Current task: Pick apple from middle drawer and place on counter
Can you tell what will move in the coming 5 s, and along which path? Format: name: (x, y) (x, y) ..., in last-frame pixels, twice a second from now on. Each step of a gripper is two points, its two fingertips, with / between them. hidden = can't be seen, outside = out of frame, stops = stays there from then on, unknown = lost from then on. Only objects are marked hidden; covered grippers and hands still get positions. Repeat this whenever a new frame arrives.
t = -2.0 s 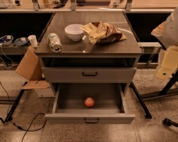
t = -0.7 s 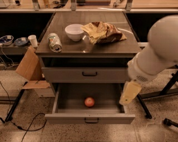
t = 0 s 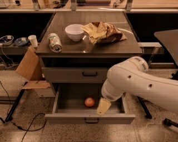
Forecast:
robot gripper with yellow fingers: (99, 114)/(101, 108) (88, 112)/(91, 107) (83, 110)/(87, 106) (81, 107)/(86, 104) (81, 105)/(86, 103) (81, 104)/(86, 103) (79, 104)/(85, 103) (78, 102)/(84, 101) (76, 99)/(82, 100) stops

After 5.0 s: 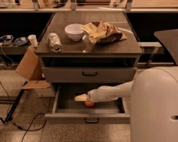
red apple: (90, 102) (90, 102) (89, 102) (88, 102) (87, 102) hidden hidden hidden (88, 102) (92, 99) (97, 95)
robot gripper with yellow fingers: (75, 99)/(82, 100) (74, 100)/(82, 101) (73, 102)/(81, 102) (72, 103)/(81, 102) (72, 103)/(81, 103) (73, 104)/(81, 103) (74, 105)/(81, 105) (77, 105)/(83, 105) (82, 103)/(89, 103) (86, 100)/(94, 100) (91, 97)/(99, 97)

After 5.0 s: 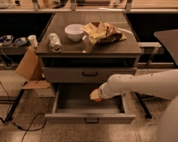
red apple: (97, 95) (105, 92) (110, 91) (111, 88) (118, 80) (124, 71) (126, 62) (127, 55) (126, 48) (125, 43) (125, 41)
robot gripper with yellow fingers: (91, 97)/(99, 97) (98, 95)/(107, 94) (102, 93)/(112, 93) (103, 90)/(113, 89) (109, 82)/(121, 82) (115, 74)/(127, 73) (117, 64)/(131, 63) (117, 56)/(132, 55) (117, 49)/(132, 48) (116, 44)/(131, 42) (116, 42)/(132, 40)

